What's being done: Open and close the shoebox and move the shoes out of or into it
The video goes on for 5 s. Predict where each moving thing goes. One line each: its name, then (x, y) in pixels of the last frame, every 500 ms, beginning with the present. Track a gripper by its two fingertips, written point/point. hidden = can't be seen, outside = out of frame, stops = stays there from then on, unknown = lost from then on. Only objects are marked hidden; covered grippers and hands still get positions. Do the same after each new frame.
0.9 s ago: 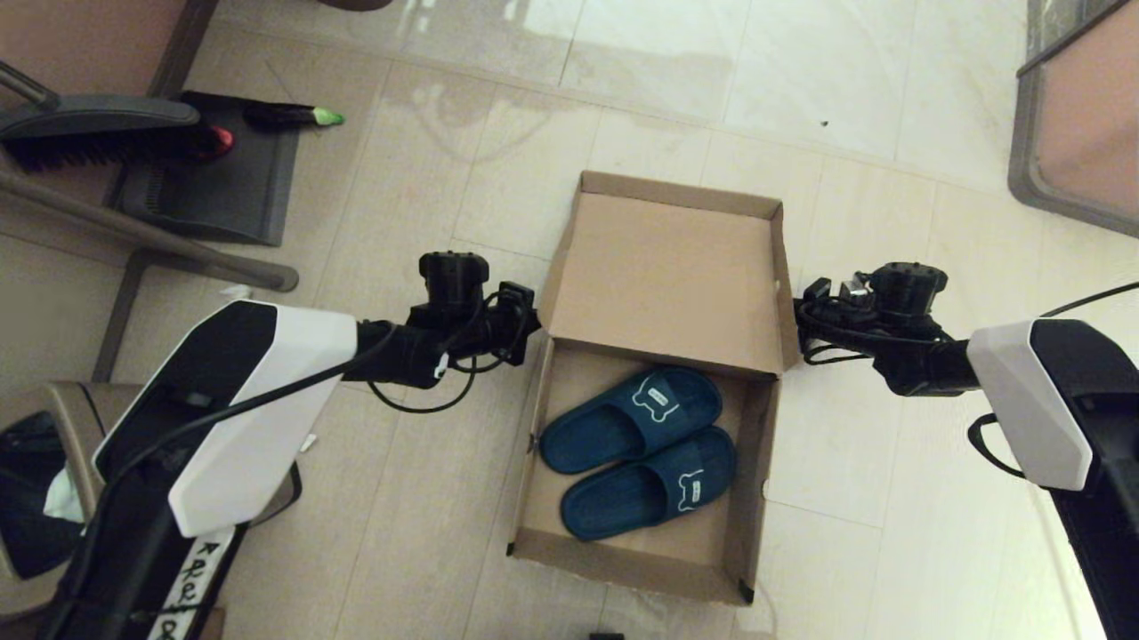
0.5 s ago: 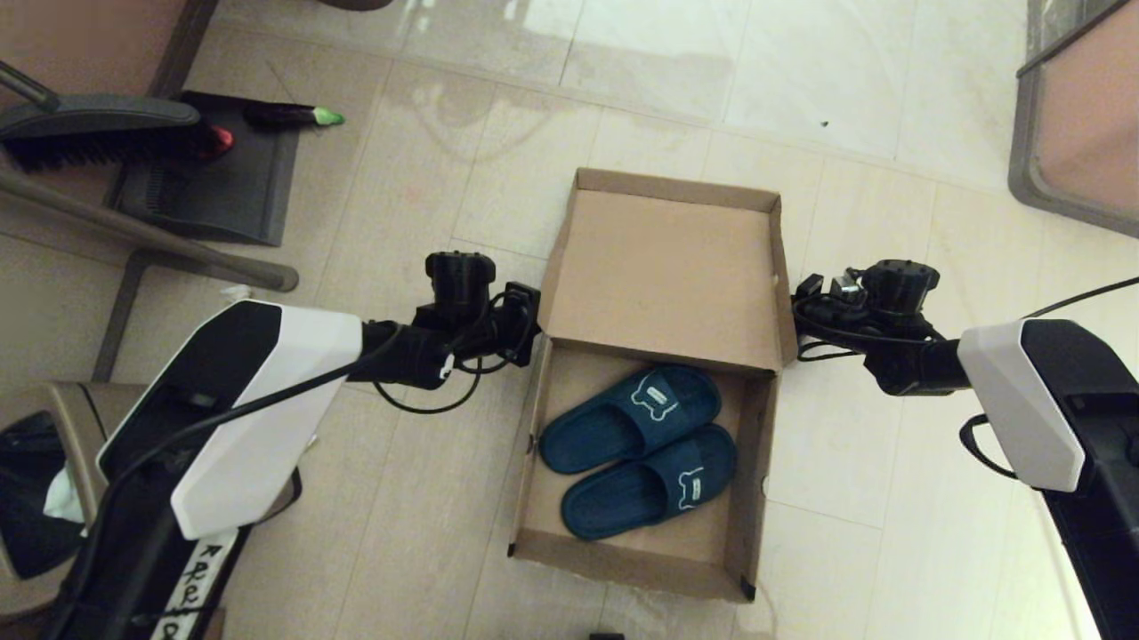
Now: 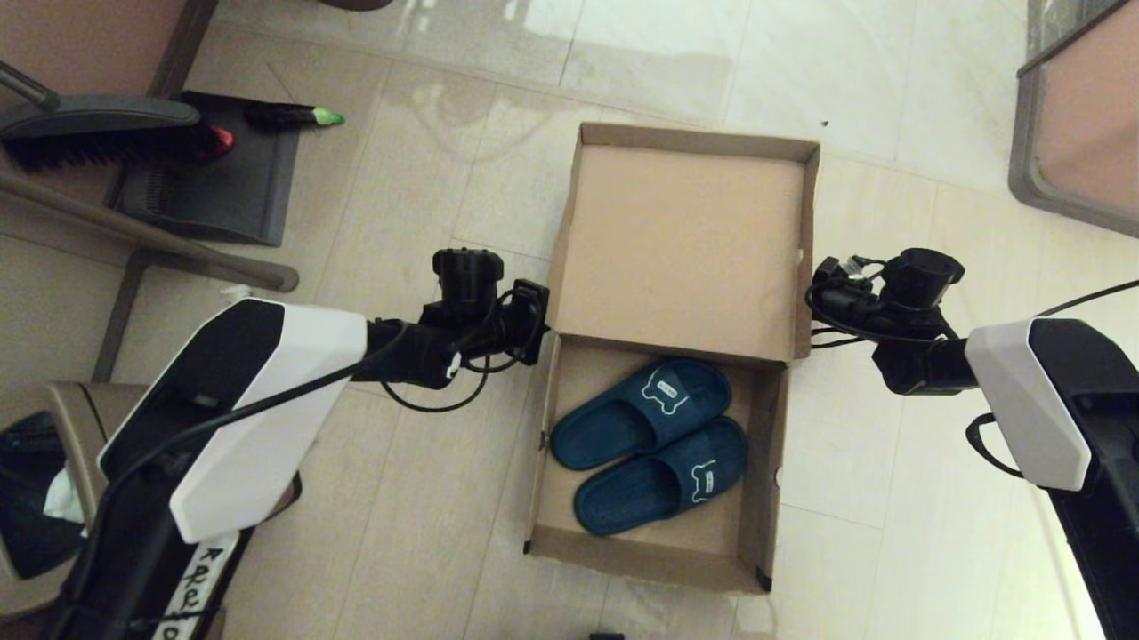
brown cardboard shoebox: (673, 357) (684, 321) (694, 306) (702, 294) (709, 296) (713, 310) (698, 355) (680, 402) (666, 443) stops
robot's left gripper: (567, 320)/(567, 318) (567, 302)/(567, 300) (565, 300)/(565, 298) (564, 300)/(564, 298) (553, 286)/(554, 284) (514, 256)/(514, 254) (496, 215)/(496, 212) (533, 219)/(533, 216) (547, 269)/(548, 266) (483, 413)/(485, 412) (201, 536)/(205, 534)
robot's right gripper: (760, 273)/(760, 275) (768, 257)/(767, 259) (782, 238)/(782, 240) (791, 221)/(790, 223) (801, 215)/(800, 218) (819, 242)/(818, 244) (847, 291)/(846, 294) (876, 355)/(875, 358) (885, 377)/(883, 380) (906, 432)/(902, 434) (1004, 490)/(999, 492)

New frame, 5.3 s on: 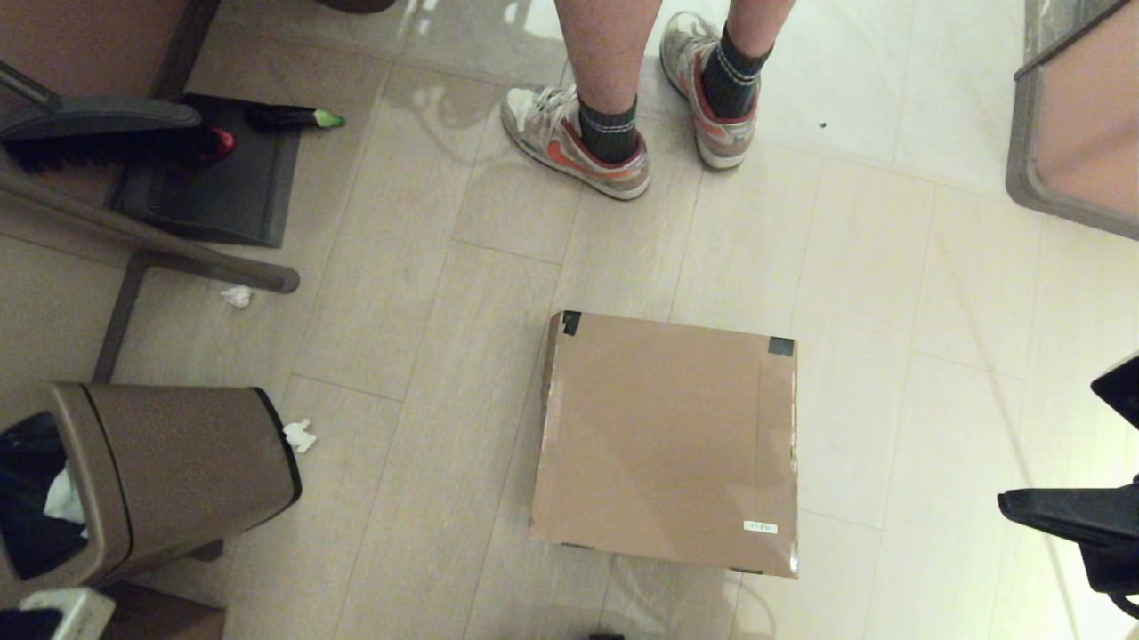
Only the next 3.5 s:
robot's right gripper: (1018, 497)/(1013, 499) (1011, 500)/(1006, 502) (1031, 506)/(1026, 507) (1034, 515)/(1029, 516) (1010, 475)/(1007, 477) (1000, 585)/(1002, 587) outside outside

